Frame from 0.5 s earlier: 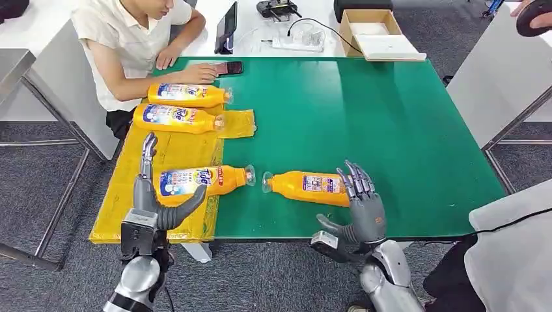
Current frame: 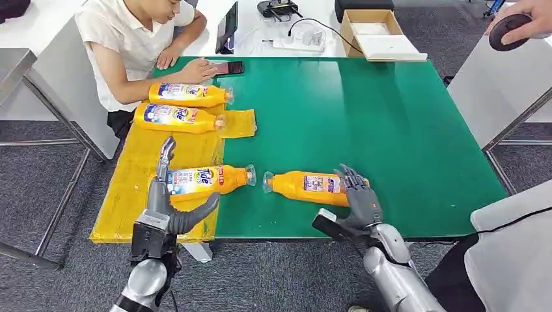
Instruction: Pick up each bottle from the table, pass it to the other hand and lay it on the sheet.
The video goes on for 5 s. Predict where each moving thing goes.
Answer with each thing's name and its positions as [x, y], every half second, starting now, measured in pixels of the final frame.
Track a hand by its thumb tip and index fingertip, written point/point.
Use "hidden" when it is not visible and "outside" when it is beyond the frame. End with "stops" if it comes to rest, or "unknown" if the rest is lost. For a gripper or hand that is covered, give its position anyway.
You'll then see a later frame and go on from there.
orange detergent bottle: [317, 187] [314, 184] [311, 180] [311, 174] [320, 161] [313, 164] [245, 186] [215, 205] [214, 206] [197, 206] [155, 203]
orange detergent bottle: [199, 181] [199, 181] [199, 181] [195, 183] [194, 183] [191, 177] [176, 149] [174, 138] stops
cup with black lid: [511, 33] [508, 41] [505, 48] [519, 27] hidden hidden hidden hidden hidden hidden hidden
left robot hand: [216, 195]/[172, 138] [226, 197]/[186, 139] [235, 198]/[201, 140] [227, 193]/[187, 143] [203, 194]/[145, 155] [216, 205]/[167, 165] [256, 231]/[227, 186] [250, 220]/[219, 174] [243, 217]/[220, 179] [223, 215]/[196, 187] [184, 213]/[135, 198]
right robot hand: [323, 215]/[336, 169] [324, 205]/[336, 167] [326, 195]/[337, 165] [327, 194]/[337, 167] [328, 197]/[343, 163] [321, 198]/[338, 164] [265, 222]/[276, 179] [240, 247]/[245, 197] [236, 252]/[244, 197] [261, 253]/[272, 197] [329, 248]/[343, 197]
seated person's left hand (as seen in image): [204, 63]/[219, 67] [205, 66]/[218, 69] [205, 68]/[217, 72] [200, 63]/[212, 68] [187, 49]/[198, 55] [168, 119]/[171, 129] [164, 119]/[172, 130] [163, 48]/[172, 56] [185, 43]/[192, 49] [194, 42]/[201, 48] [185, 47]/[193, 55]
standing person's left hand (as seen in image): [503, 40]/[486, 34] [499, 49]/[484, 38] [496, 57]/[481, 43] [523, 24]/[512, 11] [542, 28]/[536, 19] outside outside outside outside outside [536, 114]/[523, 126]

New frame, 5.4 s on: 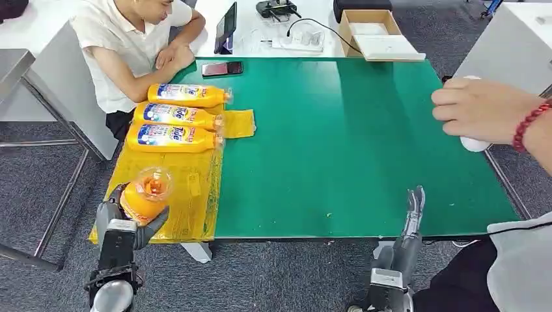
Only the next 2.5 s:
orange detergent bottle: [144, 198] [181, 191] [188, 186] stops
small white bottle: [474, 116] [448, 123] [459, 111] [479, 94] hidden hidden
left robot hand: [166, 209]/[123, 185] [199, 211]/[186, 172] [207, 201]/[199, 163] [210, 189]/[199, 155] [219, 180]/[200, 134] [234, 175]/[201, 124]
right robot hand: [382, 248]/[411, 191] [371, 245]/[402, 181] [360, 243]/[391, 179] [350, 241]/[380, 178] [353, 227]/[388, 178] [356, 221]/[395, 177]
seated person's left hand (as seen in image): [185, 47]/[193, 55] [185, 47]/[193, 55] [187, 49]/[195, 57] [190, 51]/[198, 59] [189, 49]/[196, 57] [199, 42]/[210, 45]
standing person's left hand (as seen in image): [446, 83]/[432, 97] [417, 99]/[406, 110] [429, 89]/[418, 99] [452, 73]/[439, 82] outside [549, 107]/[542, 119]

